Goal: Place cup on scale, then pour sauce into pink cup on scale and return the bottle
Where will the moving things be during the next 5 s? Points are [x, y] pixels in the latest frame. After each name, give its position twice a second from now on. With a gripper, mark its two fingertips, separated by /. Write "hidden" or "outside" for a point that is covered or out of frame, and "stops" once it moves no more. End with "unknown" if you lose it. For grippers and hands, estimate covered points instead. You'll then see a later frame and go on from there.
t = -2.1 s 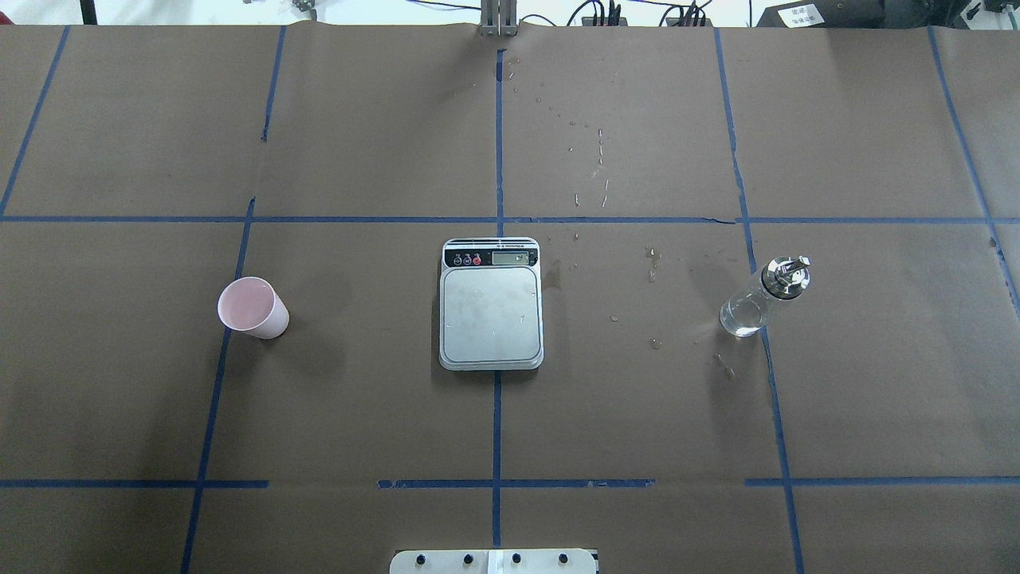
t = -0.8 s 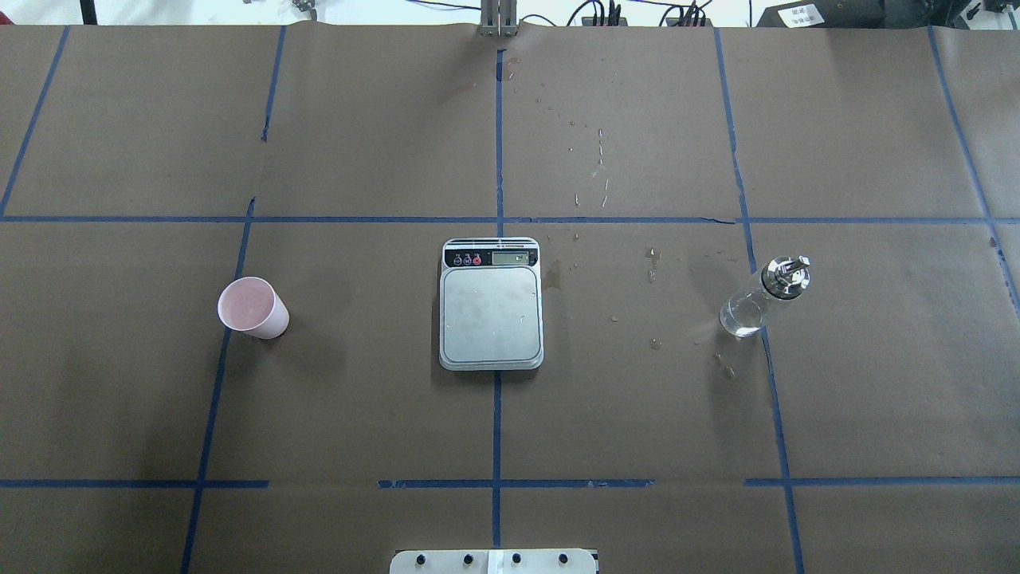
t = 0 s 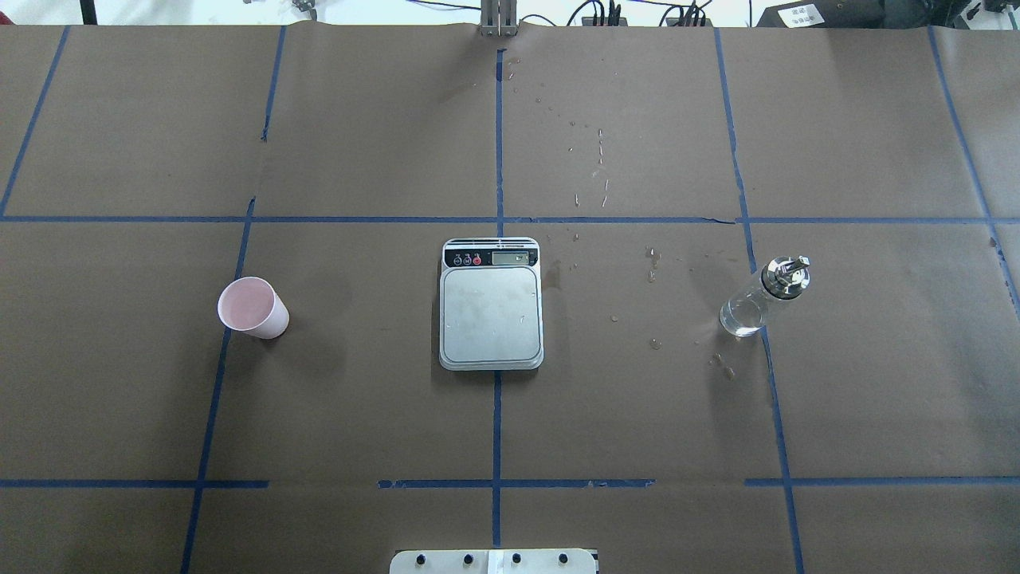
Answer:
pink cup: [253, 308] [253, 308] [253, 308] [253, 308] [253, 308] [253, 308] [253, 308] [259, 307] [316, 300] [372, 293] [436, 290]
robot's left gripper: outside outside [41, 157]/[96, 166] [154, 226]/[183, 224] [189, 263]/[217, 261] [211, 291]/[239, 291] [218, 306]/[243, 306] [226, 308]/[234, 308] [239, 307]/[240, 307] [333, 289]/[335, 289] [427, 279]/[428, 279]

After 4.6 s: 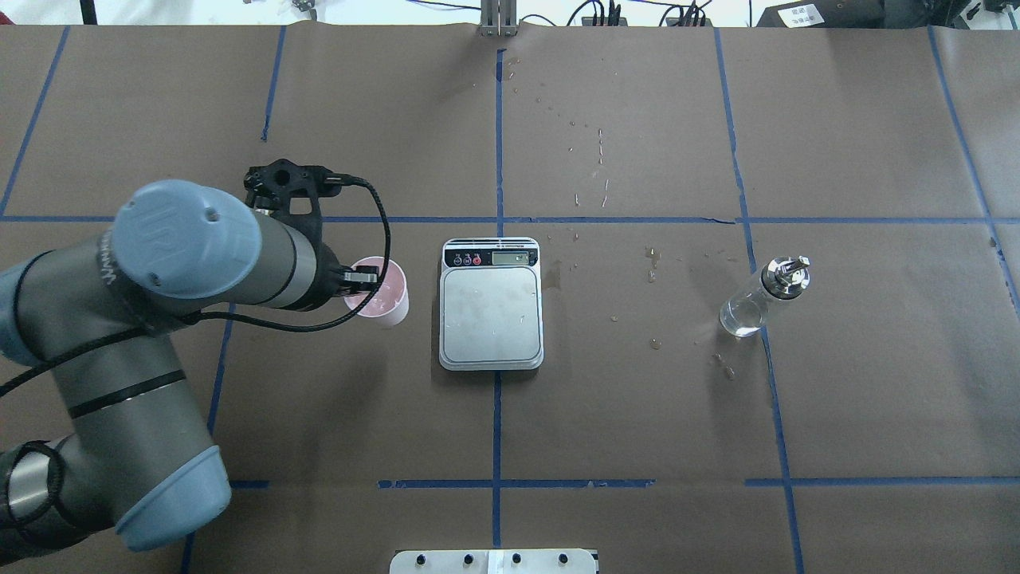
pink cup: [378, 292] [442, 290] [485, 289] stops
robot's left gripper: [344, 288]/[346, 288] [434, 278]/[435, 278] [456, 287]/[458, 287] [459, 290]/[461, 289] [462, 289]/[465, 289] [439, 288]/[486, 287] [365, 275]/[432, 287] [176, 190]/[244, 214] outside/[13, 156] outside outside
robot's right gripper: outside outside outside outside outside outside outside [1010, 159]/outside [878, 179]/[933, 180] [749, 248]/[825, 247] [724, 318]/[796, 309]

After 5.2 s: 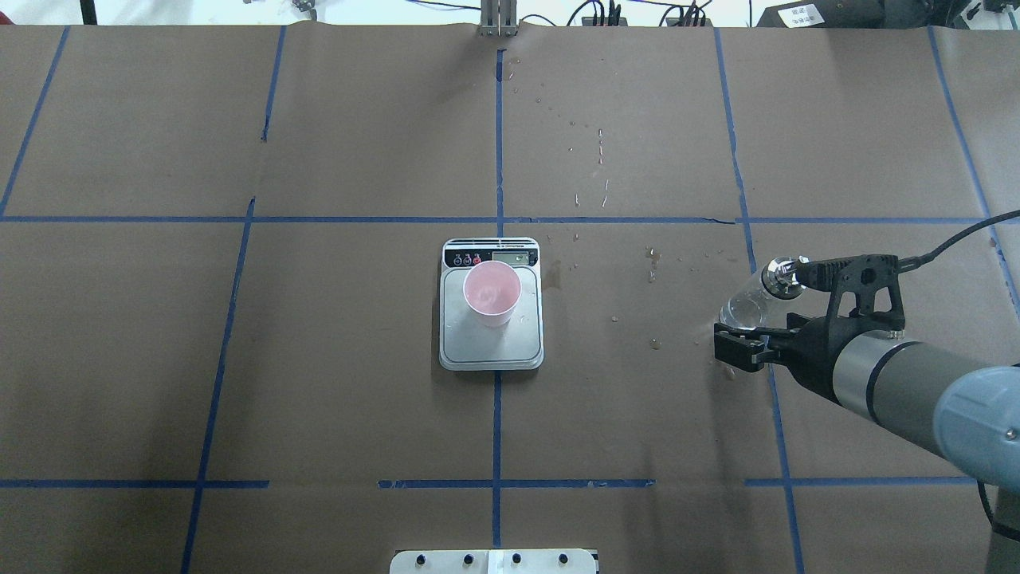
clear glass bottle with metal spout: [763, 297] [763, 297] [763, 297] [763, 297] [763, 297] [763, 296] [760, 290] [741, 272] [713, 245] [685, 215] [656, 210]
robot's right gripper: [718, 328]/[785, 319] [718, 326]/[776, 317] [719, 320]/[778, 311] [725, 307]/[785, 298] [732, 300]/[793, 292] [733, 295]/[793, 287] [737, 281]/[779, 276] [724, 267]/[768, 259] [705, 227]/[751, 208] [681, 203]/[725, 176] [632, 210]/[660, 179]

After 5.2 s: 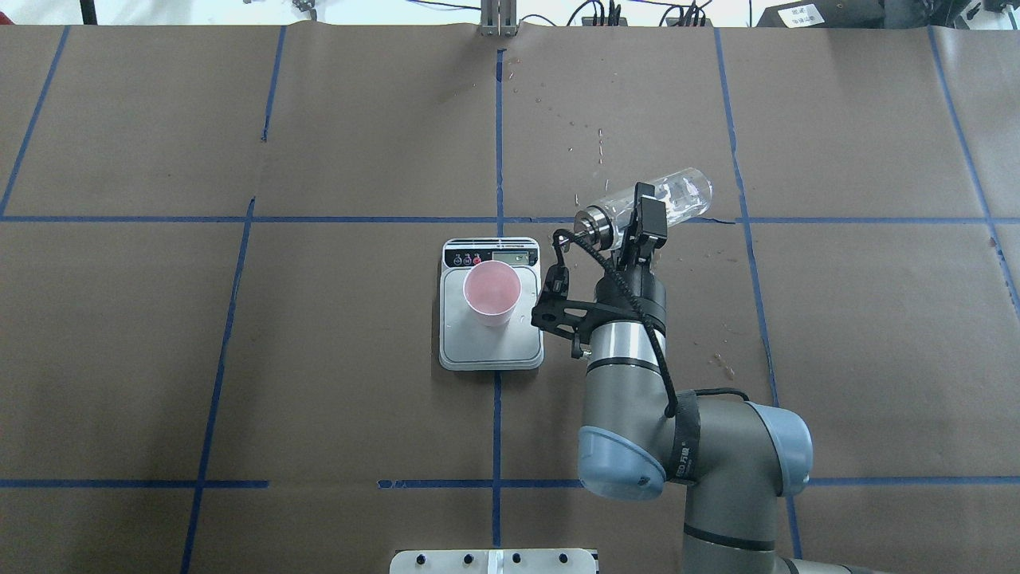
clear glass bottle with metal spout: [642, 209] [624, 210] [615, 203] [608, 195] [602, 188] [598, 184] [596, 183] [594, 182] [596, 186] [602, 194] [593, 211]
robot's right gripper: [625, 216]/[643, 185] [605, 218]/[608, 190] [601, 205]/[598, 179] [590, 197]/[581, 173] [593, 193]/[581, 171] [594, 188]/[579, 168] [592, 189]/[575, 170] [591, 190]/[574, 172] [591, 191]/[575, 173] [595, 202]/[587, 181] [577, 216]/[592, 190]

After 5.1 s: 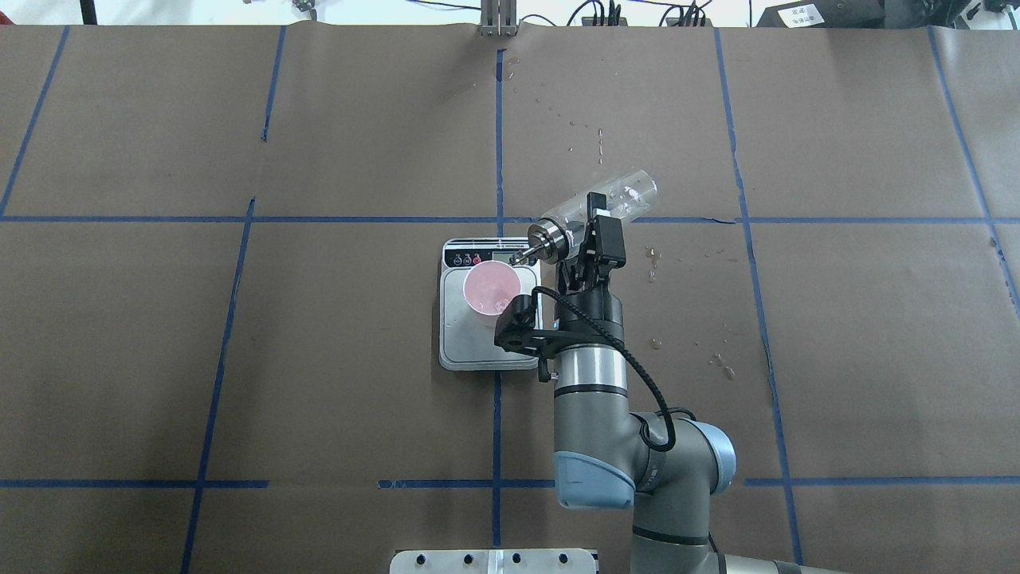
clear glass bottle with metal spout: [591, 215] [573, 237] [575, 263] [606, 284] [654, 286] [717, 272] [747, 271] [752, 274] stops
robot's right gripper: [574, 217]/[594, 192] [549, 225]/[588, 203] [561, 246]/[605, 225] [591, 273]/[633, 252] [633, 274]/[673, 262] [698, 264]/[739, 256] [731, 260]/[774, 251] [745, 245]/[788, 239] [734, 267]/[777, 259] stops

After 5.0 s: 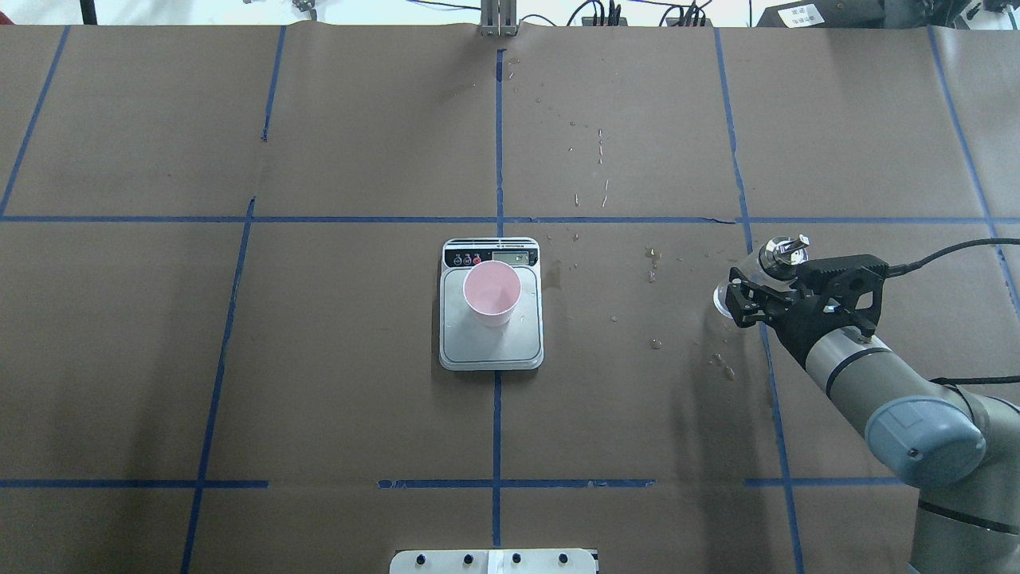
robot's right gripper: [734, 270]/[777, 265] [736, 273]/[779, 268] [737, 276]/[779, 271] [738, 277]/[780, 272] [740, 277]/[782, 272] [735, 282]/[796, 275] [735, 282]/[796, 275] [738, 296]/[799, 287] [745, 327]/[805, 316] [795, 346]/[857, 332] [870, 303]/[933, 283]

